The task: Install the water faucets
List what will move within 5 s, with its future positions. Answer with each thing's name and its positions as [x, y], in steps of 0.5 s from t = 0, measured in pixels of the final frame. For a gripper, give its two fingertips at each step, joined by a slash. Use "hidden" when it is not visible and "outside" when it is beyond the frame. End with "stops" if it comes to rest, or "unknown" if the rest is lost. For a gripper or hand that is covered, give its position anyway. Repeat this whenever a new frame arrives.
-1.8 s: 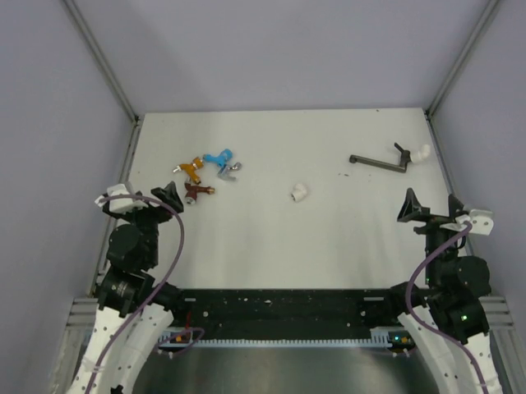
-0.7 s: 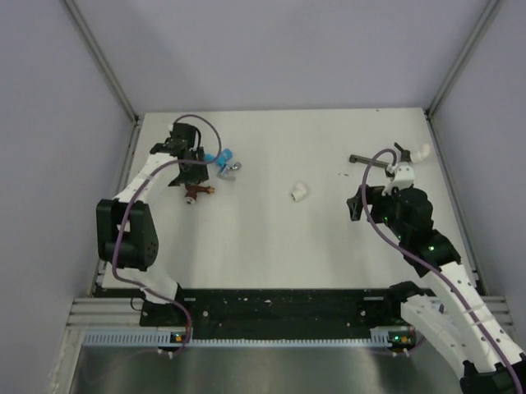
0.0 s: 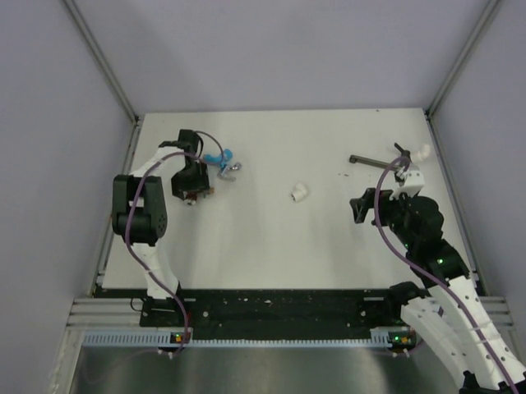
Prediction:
brown faucet: [196, 192] [207, 194] [217, 195] [237, 192] [246, 192] [249, 191] [249, 192] [256, 196] stops
robot's left gripper: [183, 200]/[203, 197] [185, 205]/[196, 203] [196, 201]/[208, 204] [225, 193]/[235, 202] [234, 195]/[245, 202] [235, 194]/[247, 200] [233, 195]/[245, 201] [214, 186]/[236, 199] [246, 192]/[254, 208] [257, 193]/[260, 202] [262, 193]/[263, 200]
robot's right gripper: [351, 200]/[381, 198] [350, 205]/[379, 203] [334, 218]/[360, 216] [311, 210]/[328, 206] [274, 203]/[287, 191] [254, 204]/[264, 195] [254, 198]/[256, 196] [271, 196]/[274, 192] [273, 210]/[274, 204] [272, 207]/[272, 201] [271, 206]/[271, 200]

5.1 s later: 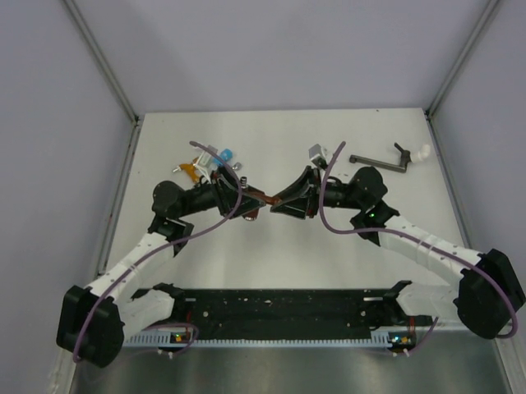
brown faucet: [256, 199] [253, 203] [210, 198] [191, 197] [191, 197] [192, 198] [192, 198] [192, 199] [192, 199] [193, 199] [204, 201]
white elbow pipe fitting: hidden hidden [299, 192] [302, 198] [307, 214] [310, 227] [310, 227] [310, 227] [311, 227] hidden hidden
robot's left gripper: [264, 194]/[265, 201] [260, 196]/[261, 200] [198, 185]/[205, 186] [191, 193]/[199, 193] [192, 193]/[201, 194] [192, 193]/[200, 194] [193, 193]/[201, 194] [193, 194]/[201, 195] [194, 194]/[202, 195] [194, 194]/[202, 195] [204, 195]/[212, 197]
robot's right gripper: [270, 206]/[271, 200] [270, 211]/[274, 195] [290, 179]/[310, 173] [296, 186]/[307, 183] [298, 211]/[311, 208] [298, 205]/[325, 197] [309, 222]/[332, 218] [309, 227]/[327, 225] [308, 229]/[324, 227] [305, 232]/[319, 228] [308, 227]/[319, 224]

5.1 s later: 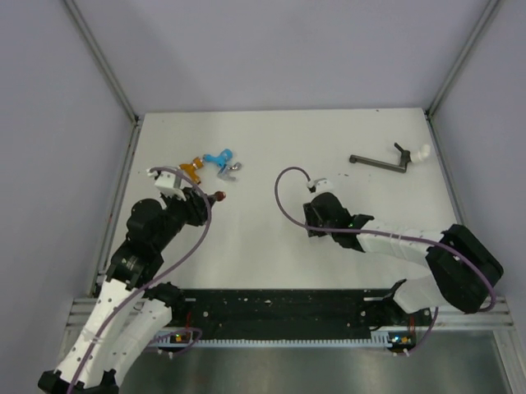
brown faucet: [205, 202] [208, 202] [206, 201] [205, 201] [212, 203] [229, 207] [248, 209] [258, 208] [259, 204] [262, 201] [265, 200]
robot's left gripper: [207, 196]/[214, 197] [212, 197]/[219, 198] [207, 195]/[214, 196] [207, 195]/[214, 196] [210, 196]/[217, 197] [232, 199]/[238, 200] [255, 200]/[258, 203] [262, 199]/[266, 202] [265, 195]/[268, 200] [270, 192]/[273, 197] [273, 191]/[276, 196]
robot's right gripper: [308, 225]/[319, 222] [310, 243]/[320, 239] [307, 245]/[321, 240] [307, 245]/[322, 240] [307, 238]/[319, 235] [307, 223]/[318, 217] [298, 208]/[307, 197] [293, 200]/[304, 189] [296, 199]/[307, 188] [296, 200]/[308, 190] [300, 199]/[312, 189]

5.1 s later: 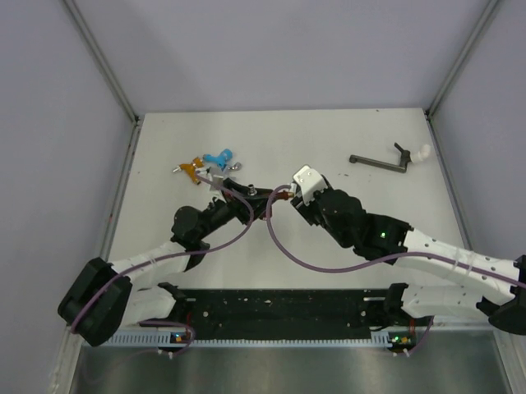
brown faucet: [265, 200] [265, 200] [264, 200] [265, 199] [265, 199] [266, 200] [269, 206] [272, 212] [276, 219] [278, 225] [265, 214]
white elbow pipe fitting: [298, 192] [297, 192] [296, 192] [298, 192] [298, 193] [298, 193] [300, 199] [302, 206] [305, 213] [306, 219] [293, 204]
robot's left gripper: [273, 191]/[276, 196] [273, 191]/[276, 196] [274, 190]/[276, 195] [274, 190]/[276, 195] [274, 191]/[277, 196] [274, 190]/[277, 194] [276, 192]/[279, 197] [279, 200]/[282, 209] [284, 212]/[286, 221] [285, 219]/[286, 228] [272, 206]/[277, 214]
robot's right gripper: [301, 199]/[313, 188] [302, 199]/[313, 189] [300, 200]/[311, 189] [299, 200]/[311, 189] [300, 202]/[311, 190] [299, 200]/[311, 189] [300, 201]/[312, 190] [302, 211]/[312, 199] [305, 225]/[314, 214] [305, 232]/[313, 221] [290, 217]/[306, 196]

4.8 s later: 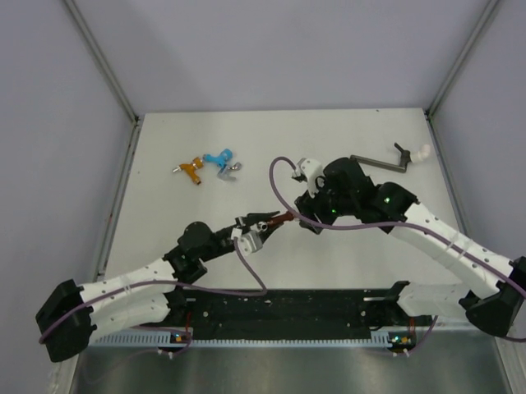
brown faucet: [275, 222] [252, 203] [249, 201] [252, 204] [252, 205] [252, 206] [250, 207] [248, 209] [247, 211] stops
white elbow pipe fitting: [302, 213] [280, 190] [282, 197] [287, 203] [288, 205] [289, 207] [288, 205] [286, 203] [284, 201] [281, 202] [279, 203]
robot's left gripper: [279, 212]/[283, 221] [256, 197]/[262, 202] [255, 194]/[257, 196] [260, 198]/[260, 198] [257, 196]/[256, 198] [260, 197]/[259, 200] [262, 197]/[262, 200] [260, 196]/[261, 200] [257, 202]/[258, 210] [260, 212]/[262, 219] [252, 204]/[254, 205]
robot's right gripper: [300, 224]/[311, 210] [291, 211]/[307, 188] [297, 222]/[308, 193] [291, 224]/[300, 194] [286, 224]/[293, 195] [285, 220]/[292, 191] [286, 214]/[290, 197] [283, 209]/[286, 196] [277, 211]/[279, 203] [278, 216]/[284, 203] [299, 220]/[307, 191]

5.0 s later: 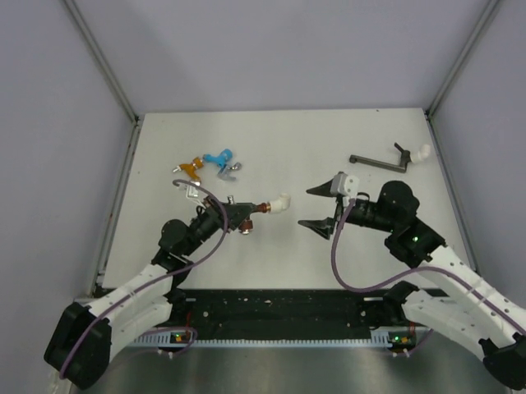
brown faucet: [246, 213] [250, 211] [252, 210] [249, 208] [246, 212] [250, 222] [207, 216] [197, 225] [199, 228] [205, 229] [226, 227]
white elbow pipe fitting: [279, 204] [286, 204] [282, 211] [261, 223] hidden hidden [244, 227] [244, 227] hidden hidden [263, 223]
robot's left gripper: [252, 204]/[255, 204] [258, 203]/[259, 202] [259, 201]/[260, 201] [259, 204]/[261, 208] [249, 203]/[254, 204] [259, 217]/[264, 217] [205, 207]/[212, 206] [196, 219]/[203, 217] [199, 222]/[206, 220] [203, 222]/[209, 221] [235, 218]/[240, 219]
robot's right gripper: [298, 220]/[306, 192] [282, 223]/[288, 194] [283, 210]/[286, 199] [286, 205]/[287, 204] [287, 215]/[301, 192] [288, 221]/[305, 201] [251, 216]/[267, 201] [236, 234]/[252, 219] [241, 242]/[255, 224] [243, 238]/[249, 228] [268, 230]/[272, 217]

